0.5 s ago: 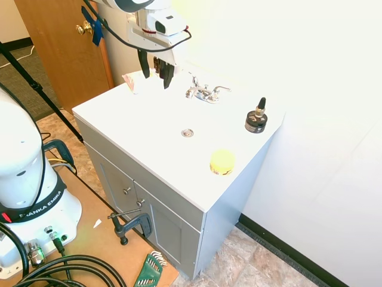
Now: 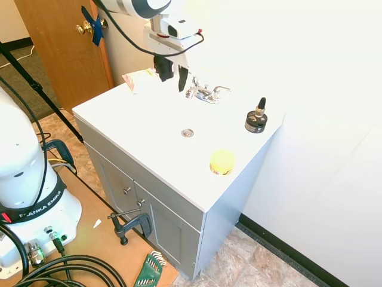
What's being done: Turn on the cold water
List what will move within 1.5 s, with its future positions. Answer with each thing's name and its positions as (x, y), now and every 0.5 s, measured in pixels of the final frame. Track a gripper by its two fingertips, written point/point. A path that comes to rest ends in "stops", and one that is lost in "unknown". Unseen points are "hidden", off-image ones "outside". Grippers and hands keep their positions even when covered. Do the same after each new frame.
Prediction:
robot gripper: (163, 81)/(180, 91) (197, 82)/(212, 90) (226, 83)/(239, 90) (222, 91)/(235, 98)

